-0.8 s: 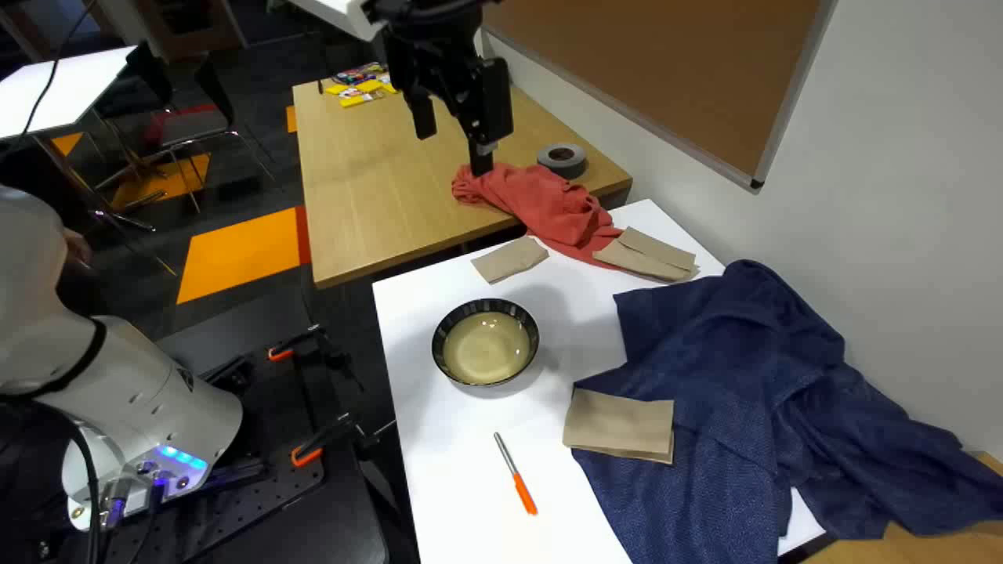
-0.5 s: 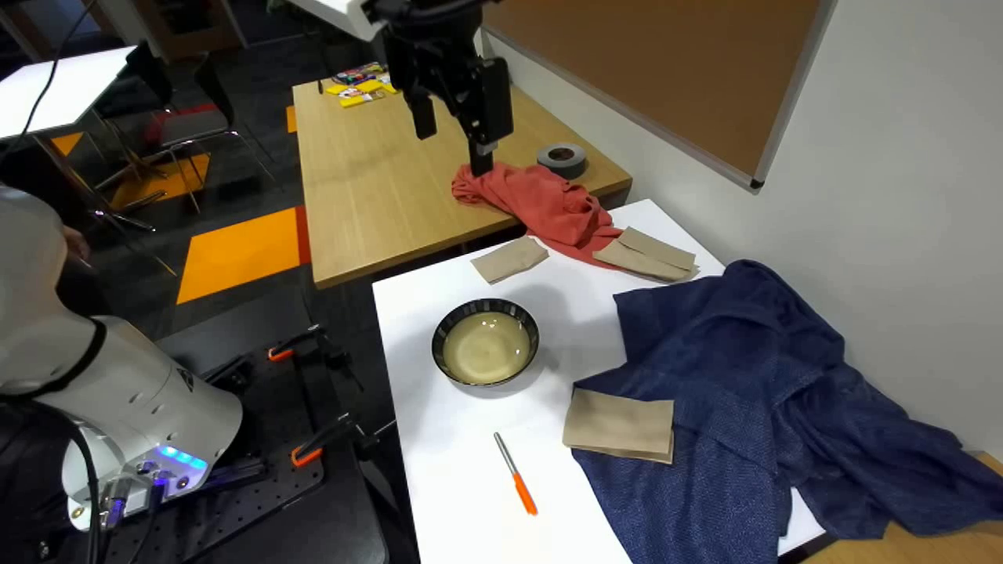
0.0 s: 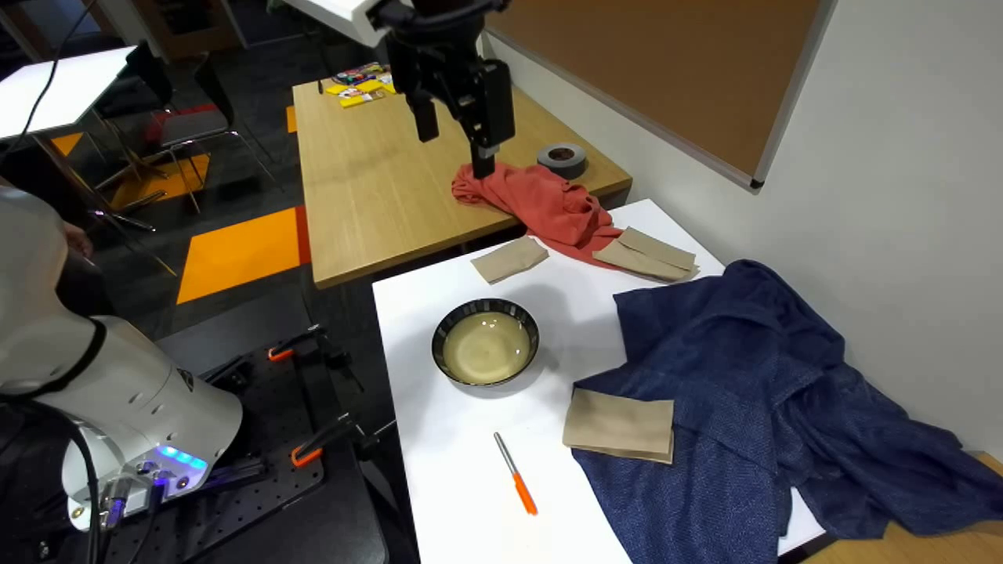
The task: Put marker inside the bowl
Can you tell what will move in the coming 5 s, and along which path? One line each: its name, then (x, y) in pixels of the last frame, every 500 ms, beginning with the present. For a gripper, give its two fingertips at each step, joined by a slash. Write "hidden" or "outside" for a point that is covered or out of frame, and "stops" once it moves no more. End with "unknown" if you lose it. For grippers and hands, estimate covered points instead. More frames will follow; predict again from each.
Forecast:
gray marker with orange cap: (516, 473) (516, 473) (516, 473) (516, 473) (516, 473) (516, 473) (516, 473) (516, 473) (516, 473) (514, 475) (535, 449)
gripper: (486, 173)/(434, 140) (496, 230)/(450, 191) (514, 320)/(492, 265) (510, 390)/(518, 331) (507, 434)/(537, 381) (496, 475)/(544, 436) (486, 489)/(537, 460) (487, 489)/(537, 462) (490, 491)/(528, 470) (510, 485)/(520, 479) (536, 461)/(543, 456)

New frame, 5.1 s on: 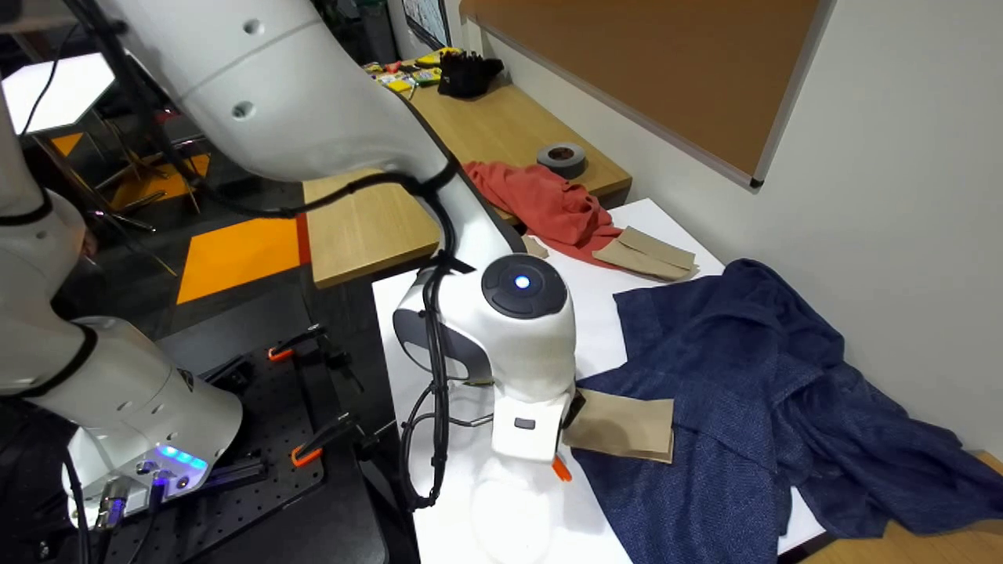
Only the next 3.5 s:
gray marker with orange cap: (538, 445) (517, 376) (486, 312) (458, 298) (448, 309) (472, 316) (484, 335) (485, 344)
gripper: (540, 453)/(547, 448) (529, 385)/(534, 378) (494, 316)/(496, 309) (465, 302)/(464, 296) (457, 312)/(455, 306) (476, 320)/(473, 314) (492, 338)/(490, 332) (508, 344)/(497, 319)

